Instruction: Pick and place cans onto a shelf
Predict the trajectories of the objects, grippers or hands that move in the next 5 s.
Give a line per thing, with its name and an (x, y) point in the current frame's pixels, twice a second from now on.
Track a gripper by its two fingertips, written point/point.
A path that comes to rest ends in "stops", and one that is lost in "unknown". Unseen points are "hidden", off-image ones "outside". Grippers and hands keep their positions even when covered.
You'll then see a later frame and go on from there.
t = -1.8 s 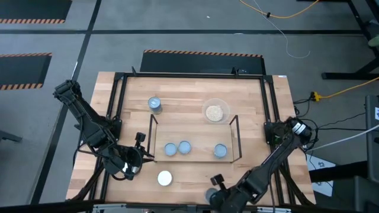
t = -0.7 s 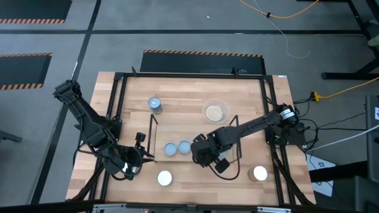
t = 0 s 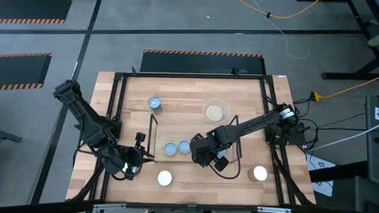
robot's right gripper: (204, 158)/(204, 157) (204, 158)/(204, 157) (205, 158)/(203, 156) (203, 159)/(201, 157) (196, 161)/(195, 158) (191, 158)/(192, 156) (194, 154)/(195, 152) (195, 157)/(195, 155) stops

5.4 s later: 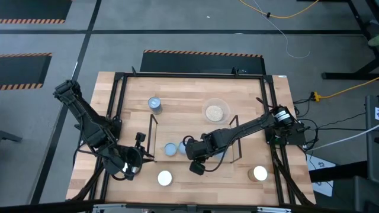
robot's left gripper: (155, 158)/(154, 160) (155, 158)/(154, 160) (155, 158)/(154, 160) (155, 158)/(154, 160) (155, 158)/(154, 160) (155, 158)/(154, 160) (155, 158)/(154, 160) (156, 163)/(156, 166) (157, 169)/(156, 171) stops
robot's right gripper: (196, 158)/(196, 157) (200, 159)/(200, 159) (205, 162)/(205, 162) (205, 157)/(205, 157) (207, 154)/(207, 154) (207, 155)/(206, 153) (205, 156)/(204, 154) (207, 162)/(206, 160) (201, 170)/(200, 168) (177, 179)/(175, 177) (169, 169)/(169, 166)

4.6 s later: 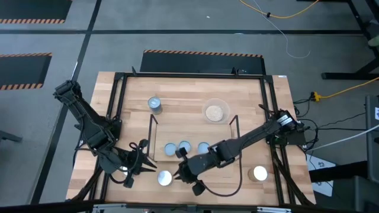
silver-topped can: (165, 178) (165, 178) (165, 178) (165, 178) (165, 178) (165, 178) (166, 177) (167, 177) (168, 177) (172, 180) (185, 174)
robot's left gripper: (157, 168)/(156, 171) (157, 168)/(156, 171) (163, 180)/(162, 182) (171, 198)/(169, 202) (176, 192)/(172, 199) (167, 183)/(164, 189) (166, 183)/(163, 188) (166, 180)/(165, 184) (166, 182)/(166, 182) (169, 189)/(169, 189) (182, 182)/(182, 182)
robot's right gripper: (175, 178)/(174, 176) (168, 166)/(168, 161) (180, 174)/(179, 170) (196, 166)/(195, 162) (197, 166)/(196, 162) (198, 166)/(196, 162) (198, 166)/(196, 162) (198, 166)/(196, 162) (198, 167)/(197, 163) (207, 166)/(205, 162) (213, 151)/(212, 146)

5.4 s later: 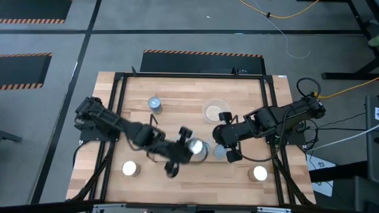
silver-topped can: (196, 147) (199, 140) (202, 134) (205, 128) stops
robot's left gripper: (193, 153)/(193, 153) (200, 129)/(200, 129) (205, 133)/(205, 133) (205, 135)/(205, 135) (206, 133)/(205, 135) (208, 132)/(207, 135) (199, 123)/(198, 127) (165, 117)/(165, 121) (156, 120)/(156, 124) stops
robot's right gripper: (216, 143)/(215, 139) (221, 136)/(220, 131) (222, 131)/(220, 126) (222, 131)/(220, 127) (222, 131)/(220, 127) (222, 131)/(220, 127) (214, 128)/(213, 124) (205, 127)/(204, 123) (204, 132)/(204, 128) (206, 136)/(205, 132) (206, 136)/(206, 132)

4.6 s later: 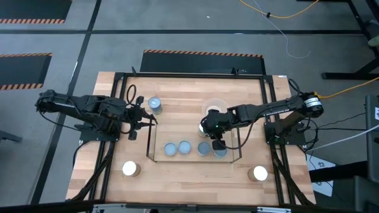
silver-topped can: (205, 129) (205, 129) (205, 129) (205, 129) (214, 129) (218, 130) stops
robot's left gripper: (156, 120)/(155, 124) (156, 120)/(155, 124) (156, 120)/(155, 124) (156, 120)/(155, 124) (156, 120)/(155, 124) (156, 120)/(155, 124) (156, 120)/(155, 124) (156, 120)/(155, 124) (156, 120)/(155, 124) (156, 120)/(155, 124) (156, 99)/(158, 103)
robot's right gripper: (206, 136)/(206, 132) (206, 136)/(206, 132) (207, 134)/(207, 134) (207, 134)/(207, 134) (214, 133)/(214, 133) (219, 135)/(219, 135) (221, 135)/(221, 135) (222, 136)/(221, 134) (222, 136)/(221, 134) (221, 136)/(221, 133) (213, 122)/(213, 119)

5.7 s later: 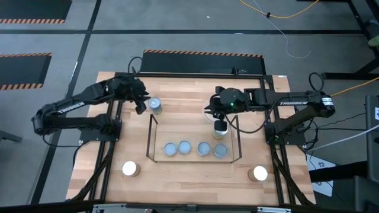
blue and yellow can: (155, 105) (155, 105) (155, 105) (155, 105) (156, 104) (156, 103) (161, 100) (171, 90) (181, 86) (190, 88) (191, 90)
robot's left gripper: (150, 94)/(151, 97) (151, 100)/(151, 104) (153, 104)/(153, 107) (154, 104)/(154, 108) (154, 104)/(154, 107) (154, 105)/(154, 105) (160, 101)/(160, 101) (168, 93)/(168, 93) (178, 83)/(178, 83) (182, 89)/(182, 89) (183, 94)/(183, 94)
robot's right gripper: (205, 112)/(205, 109) (205, 112)/(205, 109) (205, 112)/(205, 109) (205, 112)/(205, 109) (205, 112)/(205, 109) (205, 112)/(205, 109) (205, 112)/(205, 109) (205, 112)/(205, 109) (205, 112)/(205, 109) (205, 112)/(205, 109) (208, 108)/(210, 102)

